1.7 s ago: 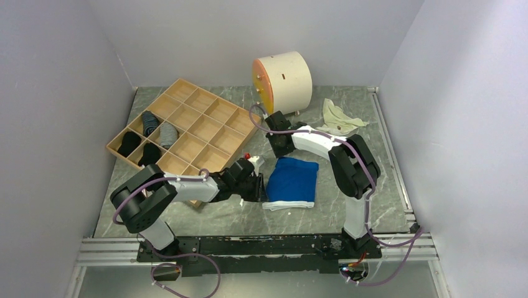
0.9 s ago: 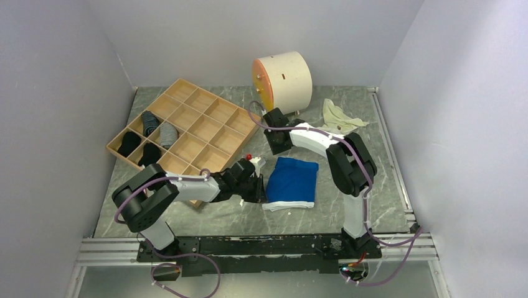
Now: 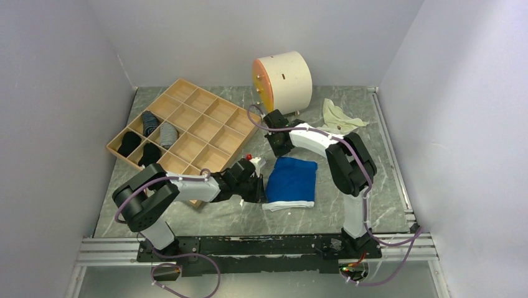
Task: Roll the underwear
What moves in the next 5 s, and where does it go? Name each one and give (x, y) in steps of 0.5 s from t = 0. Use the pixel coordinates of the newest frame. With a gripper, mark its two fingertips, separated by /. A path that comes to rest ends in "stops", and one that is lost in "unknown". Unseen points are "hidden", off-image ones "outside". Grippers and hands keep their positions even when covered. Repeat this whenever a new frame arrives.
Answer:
robot's left gripper: (266, 201)/(267, 201) (266, 201)/(267, 201) (266, 201)/(267, 201) (266, 201)/(267, 201) (266, 201)/(267, 201) (266, 201)/(267, 201) (266, 201)/(267, 202) (265, 201)/(268, 201) (257, 195)/(268, 197) (260, 188)/(271, 191) (279, 174)/(289, 177)
robot's right gripper: (280, 155)/(280, 155) (278, 155)/(283, 153) (272, 157)/(281, 153) (277, 157)/(282, 155) (276, 158)/(282, 155) (278, 155)/(278, 154) (278, 164)/(278, 164) (277, 158)/(278, 158) (287, 155)/(293, 155) (298, 193)/(300, 194) (299, 183)/(302, 183)

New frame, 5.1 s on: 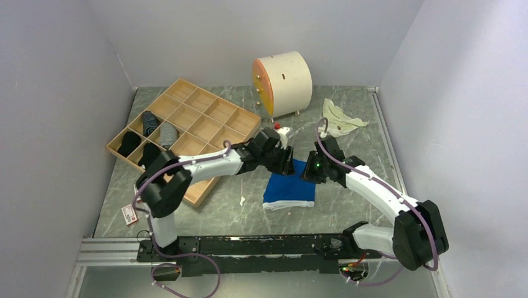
robot's left gripper: (286, 170)/(295, 172) (288, 165)/(293, 168) (286, 160)/(294, 164) (288, 148)/(299, 155) (289, 179)/(298, 188) (293, 185)/(301, 194) (296, 187)/(306, 197) (309, 190)/(321, 202) (311, 194)/(319, 202) stops
robot's right gripper: (300, 178)/(303, 179) (301, 199)/(303, 199) (299, 191)/(305, 194) (315, 164)/(324, 170) (312, 161)/(319, 166) (311, 161)/(314, 164) stops

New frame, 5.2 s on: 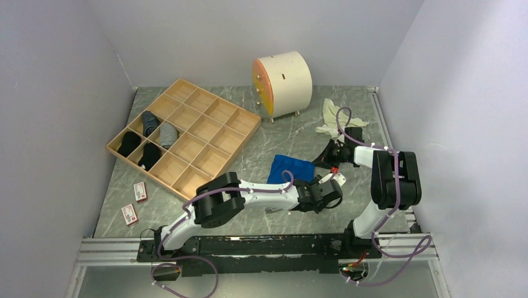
blue underwear with white waistband: (290, 182) (290, 183) (289, 185) (288, 186) (286, 187) (283, 186) (280, 186) (279, 187) stops
robot's left gripper: (310, 195)/(318, 203) (311, 200)/(314, 203) (311, 204)/(311, 204) (309, 205)/(310, 205) (304, 204)/(304, 204) (291, 198)/(291, 198) (279, 195)/(279, 195) (272, 197)/(272, 197) (267, 197)/(267, 197) (266, 196)/(266, 196) (263, 195)/(264, 195)
robot's right gripper: (313, 164)/(313, 164) (313, 164)/(313, 164) (312, 164)/(312, 164) (313, 163)/(313, 163) (315, 164)/(315, 164) (303, 156)/(303, 156) (292, 156)/(292, 156) (284, 159)/(284, 159) (282, 160)/(284, 160) (277, 147)/(285, 149) (280, 162)/(280, 162)

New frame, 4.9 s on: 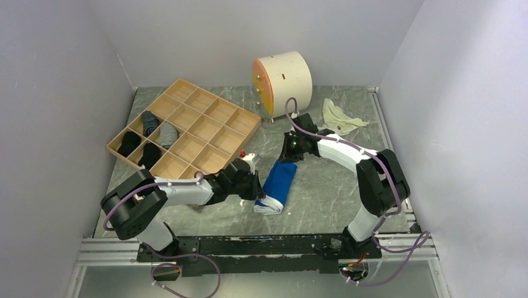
robot's left gripper: (265, 196)/(265, 196) (258, 191)/(261, 192) (257, 174)/(268, 176) (265, 194)/(271, 196) (264, 192)/(272, 196) (249, 188)/(261, 193) (227, 188)/(242, 191) (223, 192)/(240, 195) (218, 191)/(239, 195) (208, 184)/(230, 185) (199, 177)/(221, 175)
robot's right gripper: (279, 161)/(280, 161) (282, 164)/(282, 164) (280, 161)/(282, 161) (282, 165)/(284, 166) (287, 165)/(291, 164) (282, 186)/(288, 185) (278, 188)/(283, 188) (276, 190)/(283, 190) (278, 213)/(288, 212) (250, 215)/(261, 213) (232, 208)/(243, 204)

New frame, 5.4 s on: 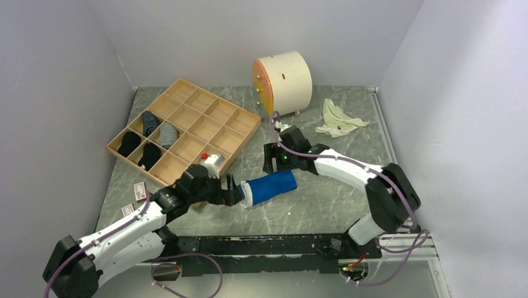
blue underwear with white waistband: (268, 188) (269, 190) (271, 193) (274, 195) stops
robot's left gripper: (227, 194)/(244, 197) (249, 210)/(266, 215) (245, 205)/(263, 208) (242, 203)/(261, 204) (252, 184)/(272, 185) (264, 169)/(282, 172) (257, 174)/(274, 179) (251, 209)/(265, 213) (264, 213)/(274, 213) (269, 218)/(275, 216) (264, 214)/(265, 214)
robot's right gripper: (263, 170)/(280, 166) (261, 172)/(276, 168) (266, 183)/(280, 180) (270, 193)/(283, 191) (277, 201)/(290, 201) (282, 199)/(295, 204) (285, 210)/(291, 213) (287, 216)/(288, 216) (287, 216)/(288, 216) (286, 216)/(287, 216) (285, 199)/(292, 199)

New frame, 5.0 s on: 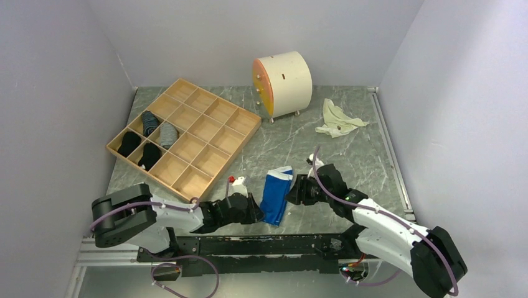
blue underwear with white waistband: (276, 196) (272, 197) (268, 197) (267, 197) (267, 197) (266, 197) (266, 198) (267, 197) stops
robot's left gripper: (263, 214)/(265, 214) (252, 211)/(254, 211) (250, 213)/(252, 213) (245, 213)/(254, 214) (245, 210)/(253, 211) (245, 210)/(251, 211) (242, 209)/(250, 210) (236, 205)/(250, 205) (240, 200)/(254, 199) stops
robot's right gripper: (285, 197)/(292, 197) (266, 205)/(273, 191) (265, 226)/(261, 212) (266, 230)/(261, 217) (263, 227)/(259, 217) (260, 228)/(256, 217) (256, 223)/(256, 223) (258, 220)/(258, 220) (261, 214)/(261, 214) (266, 204)/(266, 204) (272, 204)/(272, 204)

